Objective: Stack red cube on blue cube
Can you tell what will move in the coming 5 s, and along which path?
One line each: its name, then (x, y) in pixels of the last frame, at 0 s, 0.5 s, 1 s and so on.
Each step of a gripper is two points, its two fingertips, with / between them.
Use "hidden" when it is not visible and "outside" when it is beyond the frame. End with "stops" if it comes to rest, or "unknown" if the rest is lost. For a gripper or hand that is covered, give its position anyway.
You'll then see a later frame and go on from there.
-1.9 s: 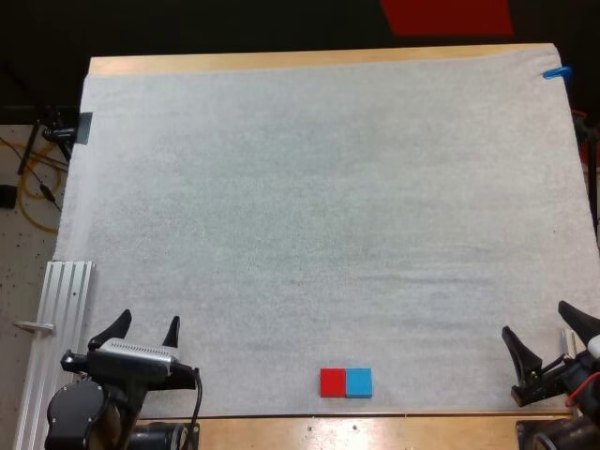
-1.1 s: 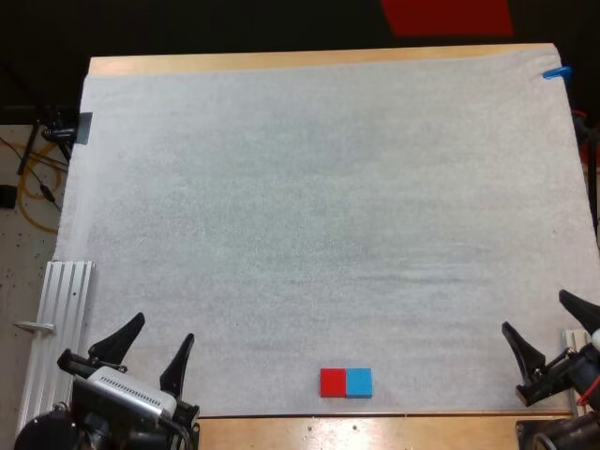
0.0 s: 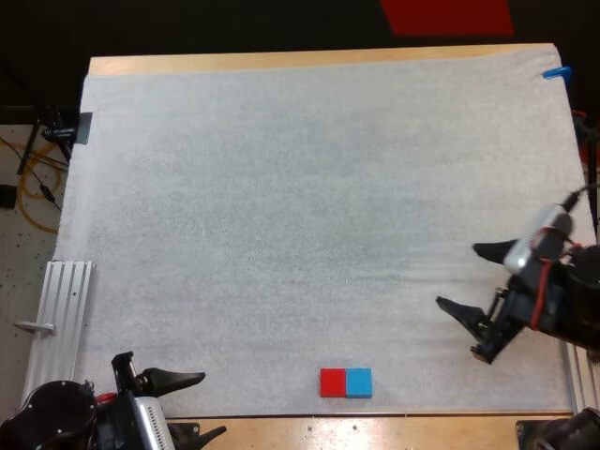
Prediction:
robot's right gripper: (442, 303)/(466, 246) (395, 322)/(402, 262) (345, 356)/(338, 300) (328, 394)/(311, 343) (327, 399)/(310, 351) (331, 397)/(314, 351) (327, 387)/(317, 359) (310, 370)/(301, 341) (326, 371)/(317, 340) (348, 380)/(340, 350) (353, 386)/(344, 356)

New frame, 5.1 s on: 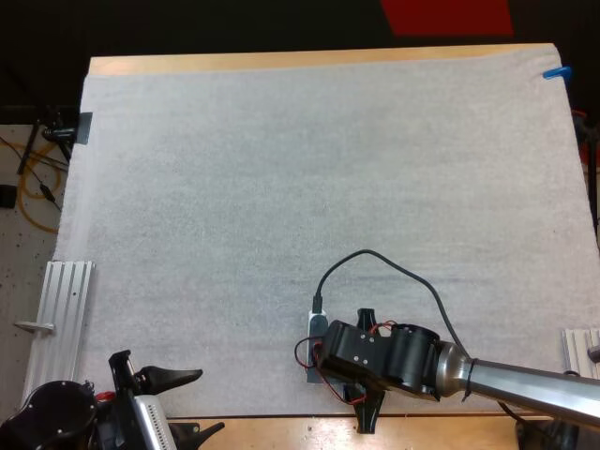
robot's left gripper: (194, 379)/(217, 425) (194, 379)/(217, 425) (194, 379)/(217, 425) (194, 379)/(217, 425) (194, 379)/(217, 425) (201, 364)/(226, 409) (224, 281)/(259, 313) (154, 191)/(197, 200) (113, 226)/(163, 236) (102, 323)/(155, 336) (121, 348)/(170, 360)
robot's right gripper: (349, 385)/(341, 355) (357, 391)/(348, 362) (353, 390)/(344, 361) (354, 393)/(346, 363) (356, 394)/(343, 351) (327, 361)/(323, 312) (373, 241)/(397, 202) (485, 174)/(529, 147) (564, 194)/outside (574, 281)/outside (545, 341)/outside

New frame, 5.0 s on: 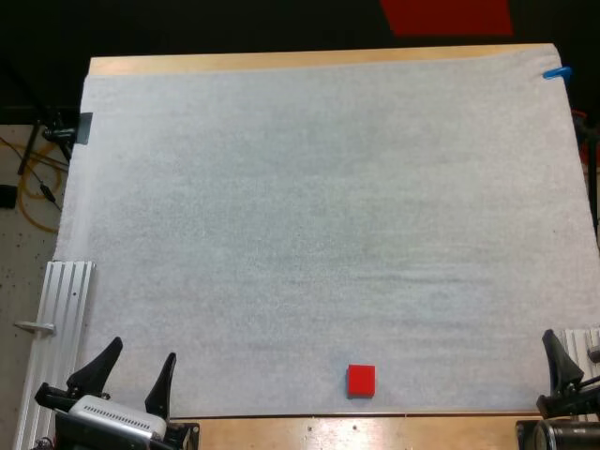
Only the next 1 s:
robot's left gripper: (121, 348)/(170, 360) (142, 316)/(186, 326) (148, 314)/(191, 323)
robot's right gripper: (545, 341)/outside (531, 327)/(585, 305) (527, 325)/(578, 305)

